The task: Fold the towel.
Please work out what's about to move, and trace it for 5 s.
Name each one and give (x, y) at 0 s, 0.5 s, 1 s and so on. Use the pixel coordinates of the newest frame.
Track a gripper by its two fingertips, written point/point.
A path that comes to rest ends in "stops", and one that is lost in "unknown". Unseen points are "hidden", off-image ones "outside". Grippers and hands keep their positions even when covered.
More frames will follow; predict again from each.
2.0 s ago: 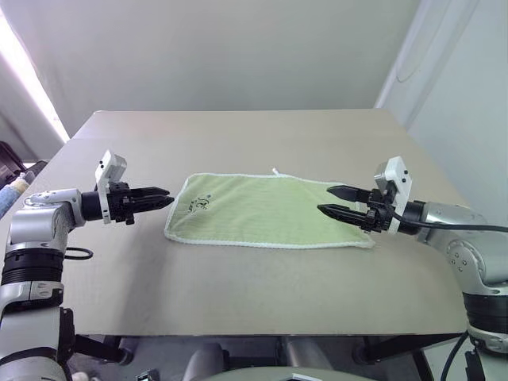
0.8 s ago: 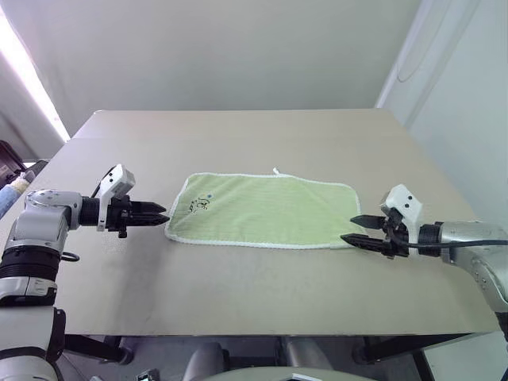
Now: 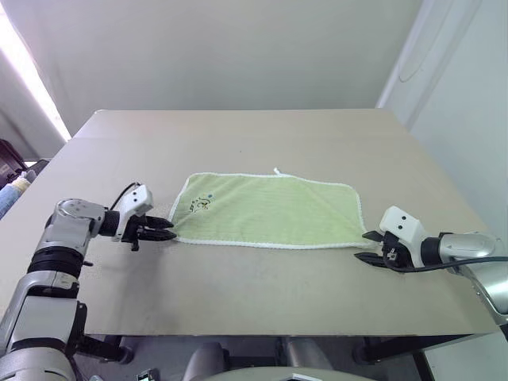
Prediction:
light green towel: (266, 211) (266, 211) (266, 211) (268, 207) (273, 189) (282, 146) (277, 147) (269, 196) (263, 229) (262, 237) (262, 237)
left gripper: (174, 225)/(177, 236) (176, 222)/(180, 241) (176, 226)/(177, 245) (177, 221)/(177, 224) (186, 162)/(187, 164) (188, 123)/(187, 126) (173, 127)/(173, 130) (155, 192)/(155, 195) (141, 232)/(141, 235) (147, 228)/(147, 231) (165, 210)/(167, 212)
right gripper: (362, 236)/(354, 255) (365, 240)/(356, 260) (365, 237)/(356, 255) (365, 229)/(362, 235) (371, 177)/(369, 181) (387, 120)/(386, 123) (386, 138)/(384, 142) (378, 208)/(375, 214) (381, 259)/(378, 266) (379, 244)/(375, 249) (362, 223)/(358, 226)

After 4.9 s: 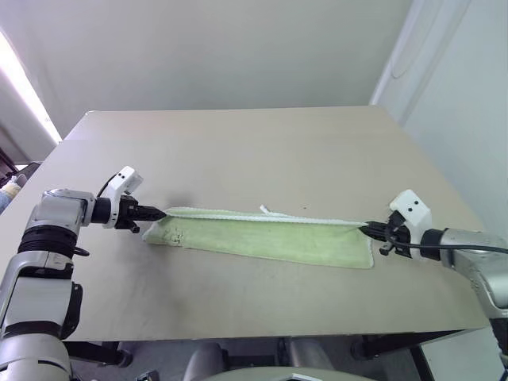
light green towel: (262, 237) (263, 235) (263, 233) (264, 233) (258, 233) (253, 232) (278, 229) (310, 225) (316, 223) (304, 225) (293, 227)
left gripper: (166, 214)/(166, 216) (163, 194)/(169, 198) (159, 174)/(172, 181) (196, 181)/(202, 195) (221, 220)/(220, 239) (231, 234)/(228, 254) (231, 229)/(229, 249) (230, 221)/(228, 241) (227, 216)/(228, 235) stops
right gripper: (363, 224)/(359, 228) (358, 219)/(354, 220) (353, 214)/(350, 212) (349, 230)/(344, 225) (349, 259)/(340, 247) (350, 258)/(340, 234) (378, 238)/(370, 219) (413, 215)/(408, 206) (403, 192)/(401, 188) (363, 201)/(361, 198) (323, 211)/(321, 208)

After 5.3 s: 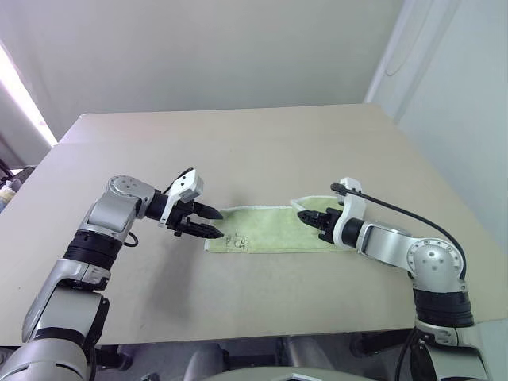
light green towel: (286, 228) (283, 227) (281, 227) (281, 227) (281, 227) (280, 226) (267, 227) (251, 230) (254, 229) (264, 229) (272, 230)
left gripper: (223, 218)/(224, 236) (214, 212)/(218, 227) (204, 205)/(211, 218) (210, 221)/(217, 218) (219, 238)/(229, 228) (226, 237)/(230, 234) (207, 239)/(209, 236) (190, 236)/(192, 234) (202, 219)/(204, 217) (240, 225)/(239, 227) (269, 230)/(267, 233)
right gripper: (299, 217)/(298, 214) (308, 207)/(296, 207) (323, 203)/(299, 207) (326, 203)/(300, 210) (328, 203)/(304, 217) (331, 202)/(308, 220) (332, 207)/(309, 225) (323, 214)/(301, 235) (312, 217)/(294, 241) (319, 223)/(299, 247) (325, 229)/(303, 251)

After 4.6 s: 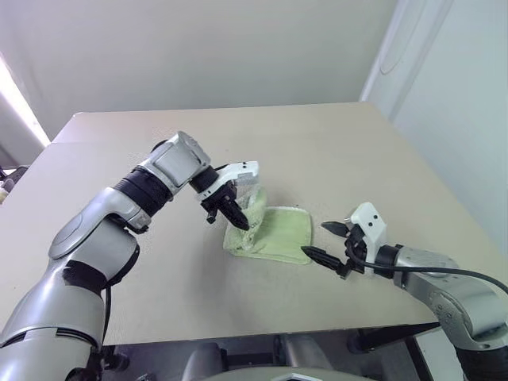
light green towel: (266, 229) (274, 230) (272, 233) (274, 232) (274, 233) (274, 234) (272, 233) (271, 232) (270, 232) (271, 229) (285, 216)
left gripper: (248, 227)/(247, 230) (274, 230)/(272, 233) (287, 217)/(284, 240) (253, 196)/(253, 222) (252, 200)/(253, 227) (258, 214)/(258, 242) (245, 213)/(243, 242) (229, 211)/(226, 241) (230, 212)/(229, 242) (233, 210)/(232, 240) (231, 204)/(232, 234)
right gripper: (321, 225)/(301, 248) (326, 230)/(304, 252) (329, 231)/(306, 253) (307, 213)/(286, 236) (291, 214)/(272, 237) (287, 222)/(269, 245) (289, 223)/(273, 252) (275, 230)/(268, 268) (271, 229)/(269, 266) (268, 213)/(271, 248) (284, 206)/(285, 231)

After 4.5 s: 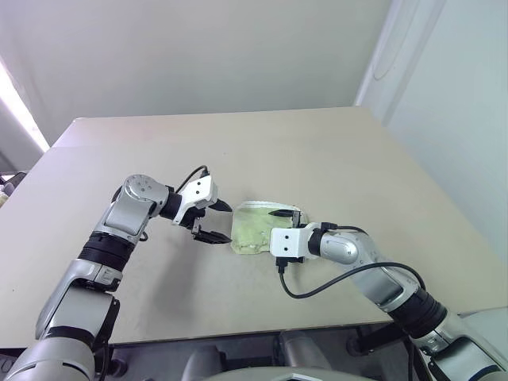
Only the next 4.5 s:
light green towel: (271, 229) (285, 216) (300, 204) (328, 192) (387, 162) (368, 174) (342, 197) (339, 201) stops
left gripper: (233, 210)/(232, 240) (231, 204)/(232, 234) (230, 198)/(232, 227) (233, 189)/(237, 218) (241, 179)/(248, 208) (243, 180)/(250, 208) (241, 183)/(248, 212) stops
right gripper: (268, 213)/(271, 248) (284, 206)/(285, 231) (300, 199)/(300, 215) (329, 190)/(328, 198) (381, 161)/(379, 168) (362, 176)/(359, 182) (340, 195)/(333, 207) (348, 188)/(324, 214) (350, 182)/(327, 200) (352, 176)/(331, 185)

